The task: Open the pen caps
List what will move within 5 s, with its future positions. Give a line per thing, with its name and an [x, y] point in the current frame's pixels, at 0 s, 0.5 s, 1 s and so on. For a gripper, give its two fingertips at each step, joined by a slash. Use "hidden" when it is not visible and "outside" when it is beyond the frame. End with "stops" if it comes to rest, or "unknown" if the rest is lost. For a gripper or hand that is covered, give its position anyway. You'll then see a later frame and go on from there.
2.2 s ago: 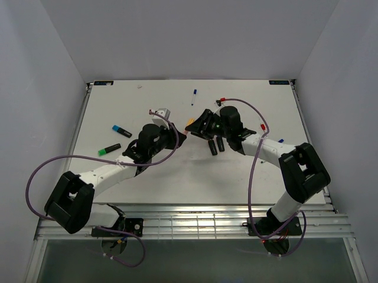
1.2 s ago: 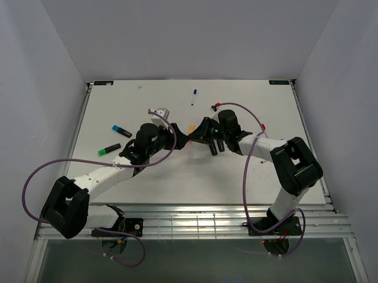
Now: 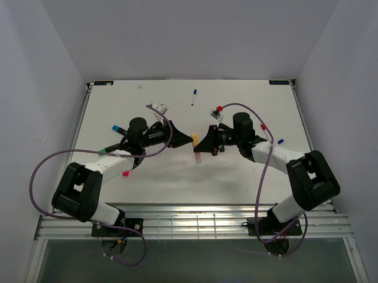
pale orange highlighter body: [197, 153] [194, 156] [191, 155] [190, 157] [189, 163] [193, 161] [198, 154] [206, 152] [208, 149] stops
yellow-orange highlighter cap: [194, 139] [191, 142] [189, 141] [190, 143] [186, 141] [181, 134] [176, 128] [184, 129] [190, 130] [195, 129] [199, 129]
robot's left gripper: [189, 137]/[193, 139] [191, 139]/[194, 141] [192, 142]/[194, 142] [192, 143]/[193, 143] [190, 143]/[191, 143] [175, 127]/[176, 126] [174, 125]/[176, 124] [187, 128]/[190, 127] [192, 130]/[194, 128] [197, 129]/[200, 128] [199, 128]/[201, 127]
robot's right gripper: [193, 149]/[194, 149] [189, 152]/[190, 152] [188, 150]/[188, 150] [187, 155]/[187, 155] [186, 156]/[187, 155] [185, 176]/[186, 175] [194, 149]/[195, 149] [204, 152]/[206, 152] [207, 147]/[209, 147] [204, 146]/[209, 145] [207, 134]/[213, 133]

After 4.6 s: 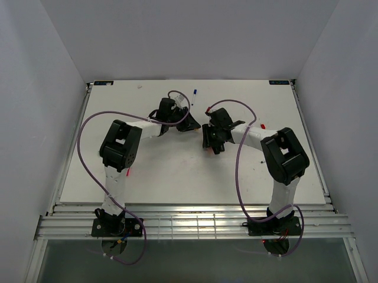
yellow-orange highlighter cap: [196, 129] [200, 129] [204, 128] [208, 126] stops
thin white pen with blue tip: [194, 98] [194, 98] [194, 98] [194, 98] [194, 98] [194, 98] [194, 98] [194, 98] [194, 98] [192, 101] [188, 108]
small blue pen cap: [195, 91] [195, 91] [195, 91] [195, 91] [195, 91] [195, 91] [195, 91] [195, 91] [195, 91] [194, 94] [191, 101]
robot's left gripper: [198, 128]/[200, 126] [200, 129]/[202, 127] [202, 130]/[206, 128] [201, 129]/[207, 127] [185, 119]/[192, 118] [181, 105]/[189, 105] [184, 102]/[193, 103] [188, 100]/[196, 101] [190, 100]/[196, 102] [191, 101]/[192, 101] [186, 113]/[187, 113]
robot's right gripper: [204, 146]/[210, 145] [209, 131]/[215, 130] [219, 135]/[225, 134] [221, 140]/[227, 139] [224, 143]/[231, 142] [225, 142]/[231, 141] [225, 141]/[231, 141] [225, 141]/[232, 141] [225, 140]/[232, 140] [226, 140]/[232, 139] [221, 139]/[229, 139]

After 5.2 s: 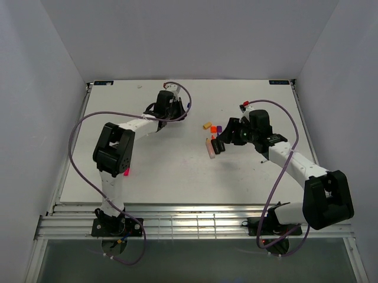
thin white pen with blue tip: [186, 113] [194, 123] [201, 131] [201, 132] [202, 139] [203, 143] [203, 143] [203, 145] [200, 149] stops
small blue pen cap: [189, 105] [198, 115] [205, 122] [206, 123] [204, 129] [203, 132] [203, 133] [202, 134] [199, 139] stops
robot's left gripper: [185, 115]/[186, 115] [192, 126]/[194, 126] [200, 133]/[201, 133] [201, 134]/[202, 134] [195, 137]/[202, 137] [199, 137]/[205, 138] [201, 137]/[206, 137] [201, 136]/[205, 137] [198, 133]/[203, 133] stops
robot's right gripper: [218, 137]/[226, 138] [207, 130]/[211, 133] [202, 128]/[205, 131] [201, 129]/[203, 131] [200, 135]/[200, 135] [201, 141]/[201, 141] [200, 142]/[200, 142] [201, 143]/[201, 142] [197, 147]/[197, 147] stops

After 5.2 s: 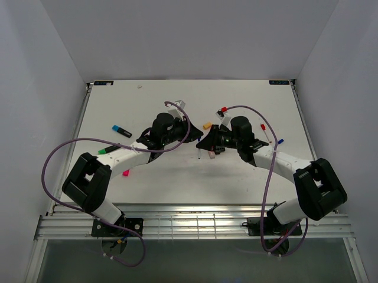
thin white pen with blue tip: [199, 147] [200, 144] [200, 144] [201, 144] [202, 154] [202, 155] [202, 150] [203, 149] [201, 149] [198, 149] [197, 150]
small blue pen cap: [199, 137] [200, 134] [200, 134] hidden [184, 119] [187, 120] [191, 123] [193, 129] [193, 130] [193, 130] hidden
robot's left gripper: [201, 133]/[202, 133] [201, 134]/[202, 134] [200, 134]/[202, 134] [199, 131]/[201, 131] [182, 119]/[183, 118] [188, 124]/[189, 124] [192, 124]/[194, 124] [193, 130]/[194, 129] [193, 130]/[195, 129] [195, 129]/[196, 129] [198, 128]/[200, 128]
robot's right gripper: [197, 145]/[197, 145] [197, 143]/[198, 143] [198, 143]/[198, 143] [200, 140]/[200, 140] [198, 159]/[198, 159] [202, 145]/[202, 145] [200, 147]/[201, 147] [202, 147]/[202, 147] [199, 146]/[205, 145] [198, 138]/[206, 137] [222, 126]/[230, 127]

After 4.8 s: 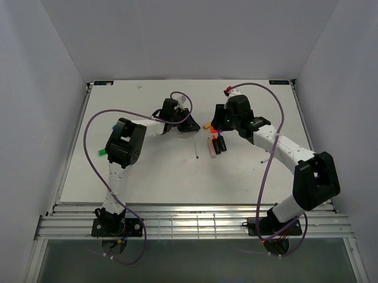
thin white pen with red tip: hidden hidden hidden hidden hidden [267, 135] [265, 134] [251, 133] [224, 144] [208, 154] [203, 153]
small red pen cap: hidden hidden hidden hidden hidden [263, 127] hidden [239, 123] [221, 134] [204, 144] [199, 144]
robot's left gripper: [198, 128]/[199, 128] [197, 128]/[201, 127] [196, 127]/[200, 126] [193, 129]/[199, 127] [192, 118]/[199, 116] [195, 115]/[201, 113] [194, 120]/[200, 118] [192, 132]/[198, 130] [195, 138]/[200, 135] [196, 145]/[201, 141] [199, 145]/[203, 141]
robot's right gripper: [212, 124]/[220, 124] [229, 132]/[237, 133] [233, 136]/[241, 136] [236, 134]/[245, 136] [254, 131]/[268, 136] [259, 133]/[273, 137] [263, 136]/[267, 137] [257, 138]/[257, 138] [219, 149]/[219, 149] [208, 155]/[208, 155] [202, 154]/[202, 154]

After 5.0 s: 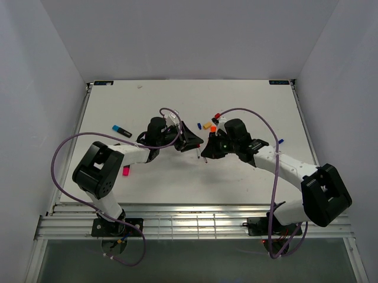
thin white pen with red tip: [203, 153] [202, 154] [204, 155] [203, 149] [202, 149] [199, 153] [197, 157] [189, 151] [191, 151] [198, 148] [200, 148]
small red pen cap: [198, 144] [198, 144] hidden hidden [198, 140] [187, 129] [176, 118] [177, 121] [182, 125] [187, 129] hidden
robot's left gripper: [199, 145]/[203, 141] [200, 144]/[201, 143] [202, 146]/[202, 145] [203, 138]/[204, 137] [198, 138]/[199, 137] [190, 135]/[190, 134] [175, 117]/[176, 116] [177, 123]/[178, 122] [184, 123]/[185, 123] [188, 128]/[190, 127] [190, 128]/[194, 126]
robot's right gripper: [202, 154]/[202, 154] [201, 155]/[202, 155] [198, 154]/[201, 153] [203, 147]/[204, 147] [196, 147]/[197, 147] [190, 144]/[190, 144] [196, 156]/[197, 156] [184, 152]/[184, 152] [190, 150]/[191, 149] [195, 145]/[196, 145] [196, 145]/[199, 144]

